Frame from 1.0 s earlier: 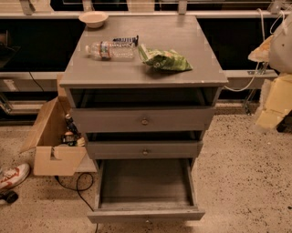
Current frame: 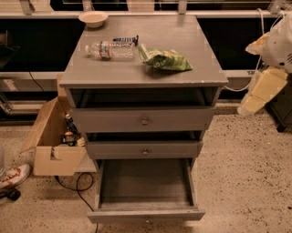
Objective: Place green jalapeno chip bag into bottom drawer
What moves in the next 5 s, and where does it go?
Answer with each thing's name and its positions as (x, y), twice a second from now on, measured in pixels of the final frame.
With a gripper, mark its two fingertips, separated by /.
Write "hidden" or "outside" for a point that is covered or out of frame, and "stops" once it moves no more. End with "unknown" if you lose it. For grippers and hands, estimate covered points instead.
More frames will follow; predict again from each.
green jalapeno chip bag: (164, 60) (164, 60) (164, 60) (164, 60) (164, 60) (164, 59) (164, 58) (163, 57) (163, 56) (171, 50) (182, 46)
robot gripper: (242, 112)/(247, 49) (225, 100)/(236, 45) (208, 89)/(225, 41) (200, 86)/(220, 41) (185, 80)/(211, 42) (175, 74)/(201, 43) (167, 70)/(190, 45) (160, 66)/(179, 47) (161, 61)/(168, 53) (173, 53)/(178, 48) (185, 50)/(190, 44)

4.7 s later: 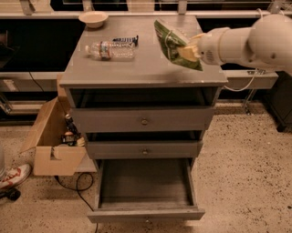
green jalapeno chip bag: (176, 47) (185, 45) (180, 56) (167, 81) (151, 117) (149, 135) (147, 152) (145, 168) (143, 172) (140, 174) (136, 180)
robot gripper: (178, 51)/(184, 45) (188, 49)/(193, 43) (184, 61)/(189, 54) (172, 86)/(177, 77) (157, 122)/(161, 113) (154, 139)/(157, 131) (151, 156)/(154, 148) (148, 171)/(151, 163) (145, 175)/(148, 168) (142, 178)/(145, 171) (137, 183)/(140, 177)

